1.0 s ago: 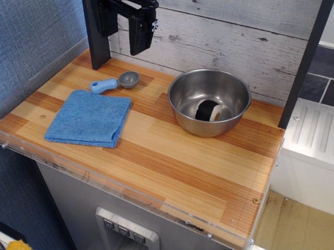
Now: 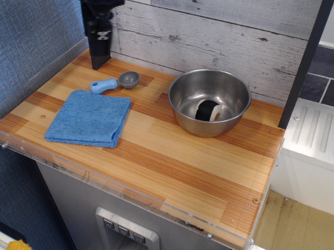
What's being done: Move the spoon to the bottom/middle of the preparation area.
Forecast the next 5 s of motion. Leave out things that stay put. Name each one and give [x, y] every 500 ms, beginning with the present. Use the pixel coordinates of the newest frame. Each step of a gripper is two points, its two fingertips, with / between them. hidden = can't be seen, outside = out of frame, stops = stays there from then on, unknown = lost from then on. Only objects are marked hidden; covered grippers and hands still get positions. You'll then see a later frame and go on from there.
gray spoon with blue handle: [115, 82] [115, 82] [115, 82] [115, 82] [115, 82] [114, 82] [116, 75] [117, 36] [121, 39] [132, 92] [136, 136]
black robot gripper: [100, 54]/[101, 34] [86, 72]/[95, 51] [93, 84]/[100, 62] [110, 88]/[109, 69] [111, 92]/[107, 77] [107, 93]/[105, 82] [108, 86]/[105, 75] [106, 49]/[106, 38] [103, 52]/[110, 41] [115, 104]/[122, 90] [120, 146]/[127, 132]

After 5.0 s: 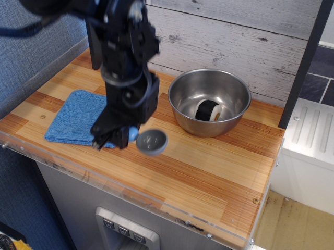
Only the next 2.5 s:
gray spoon with blue handle: [136, 136] [137, 163] [139, 171] stops
black robot gripper: [120, 146]/[127, 132] [123, 170]/[130, 158] [125, 178]/[132, 164] [126, 172]/[138, 155] [126, 166]/[143, 146] [133, 125]/[162, 94]

